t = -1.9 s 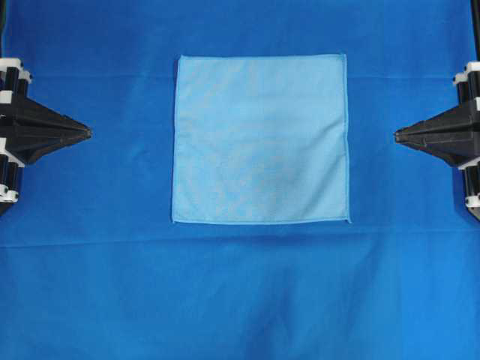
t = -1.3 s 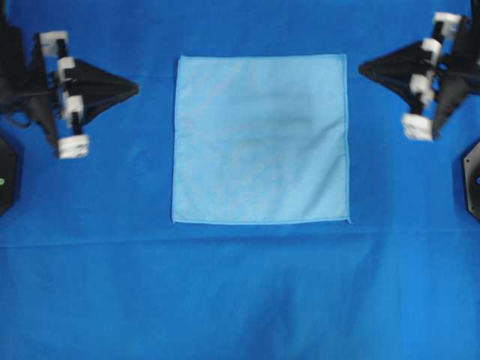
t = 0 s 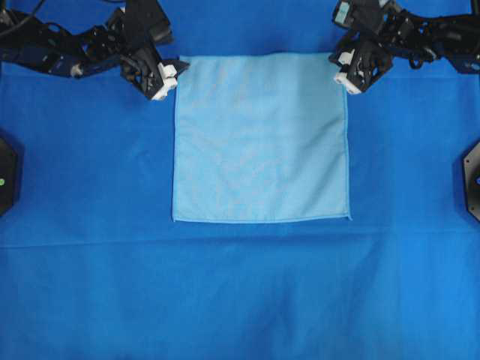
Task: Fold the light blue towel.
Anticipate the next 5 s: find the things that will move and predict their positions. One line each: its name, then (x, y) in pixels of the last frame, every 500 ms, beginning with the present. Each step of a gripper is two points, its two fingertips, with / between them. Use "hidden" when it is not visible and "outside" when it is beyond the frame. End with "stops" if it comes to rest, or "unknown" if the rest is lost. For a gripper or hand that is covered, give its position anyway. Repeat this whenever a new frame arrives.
light blue towel: (261, 139) (263, 135) (261, 126) (261, 143) (260, 162) (260, 170) stops
robot's left gripper: (175, 32)/(193, 63) (186, 52)/(188, 57) (186, 36)/(188, 42) (179, 70)/(181, 76) (178, 151)/(178, 157) (180, 189)/(179, 196) (183, 189)/(181, 200) (190, 165)/(183, 207) (193, 109)/(195, 149) (191, 105)/(193, 142) (187, 122)/(188, 140)
robot's right gripper: (328, 62)/(344, 37) (336, 61)/(342, 50) (337, 48)/(344, 37) (341, 72)/(348, 60) (340, 152)/(344, 139) (341, 184)/(344, 170) (336, 196)/(339, 176) (330, 197)/(336, 159) (333, 140)/(347, 105) (332, 140)/(346, 108) (333, 139)/(342, 117)

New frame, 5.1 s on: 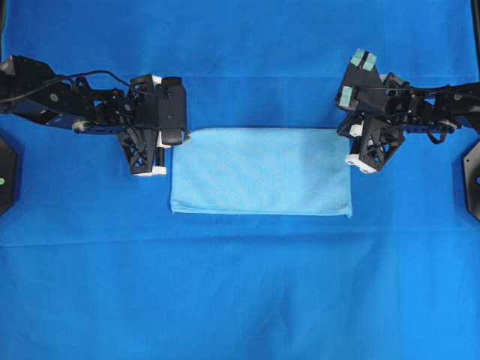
light blue towel: (261, 172) (260, 172) (262, 141) (266, 127) (282, 120) (279, 110) (287, 110) (302, 118) (318, 126) (291, 132) (286, 134)
robot's left gripper: (184, 130)/(184, 138) (185, 135)/(185, 141) (185, 119)/(185, 126) (183, 109)/(183, 117) (231, 182)/(229, 190) (287, 202)/(284, 210) (313, 205)/(311, 213) (369, 214)/(367, 221) (301, 211)/(300, 218) (272, 211)/(272, 218) (274, 191)/(270, 236)
robot's right gripper: (335, 136)/(340, 125) (338, 135)/(342, 123) (351, 115)/(356, 101) (357, 100)/(362, 85) (325, 30)/(332, 16) outside (286, 2)/outside (343, 13)/outside (297, 27)/(302, 14) (260, 36)/(265, 22) (255, 46)/(267, 12)

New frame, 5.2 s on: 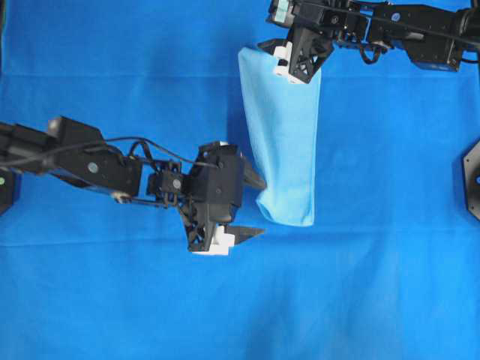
light blue towel: (284, 135) (278, 138) (273, 140) (273, 140) (273, 140) (273, 140) (274, 139) (276, 136) (278, 124) (279, 129) (279, 149)
robot's left gripper: (271, 185)/(267, 237) (240, 159)/(234, 214) (182, 90)/(185, 147) (175, 84)/(180, 140) (203, 46)/(216, 96) (235, 24)/(253, 63) (242, 39)/(254, 66) (244, 53)/(247, 59) (249, 28)/(251, 35) (251, 41)/(253, 47) (244, 138)/(244, 145)
robot's right gripper: (253, 51)/(268, 9) (272, 77)/(284, 30) (337, 114)/(349, 66) (347, 121)/(359, 74) (329, 81)/(348, 40) (306, 71)/(325, 37) (305, 72)/(323, 42) (311, 66)/(318, 54) (314, 50)/(321, 37) (317, 55)/(325, 42) (319, 128)/(325, 114)

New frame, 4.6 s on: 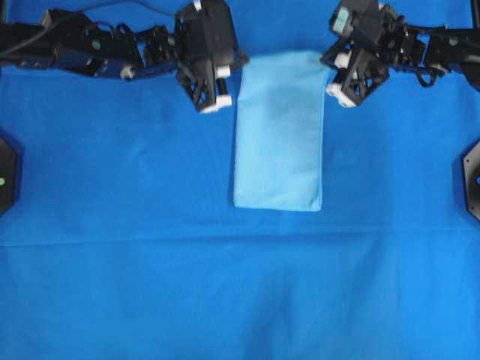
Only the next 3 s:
light blue towel: (279, 130) (279, 153) (279, 164) stops
robot's left gripper: (252, 55)/(253, 62) (242, 150)/(242, 157) (241, 190)/(240, 197) (245, 185)/(242, 205) (245, 179)/(240, 210) (219, 178)/(210, 216) (137, 129)/(132, 170)
robot's right gripper: (317, 65)/(325, 52) (318, 145)/(324, 130) (319, 185)/(323, 171) (308, 200)/(316, 170) (301, 211)/(310, 170) (321, 215)/(327, 167) (392, 179)/(393, 125)

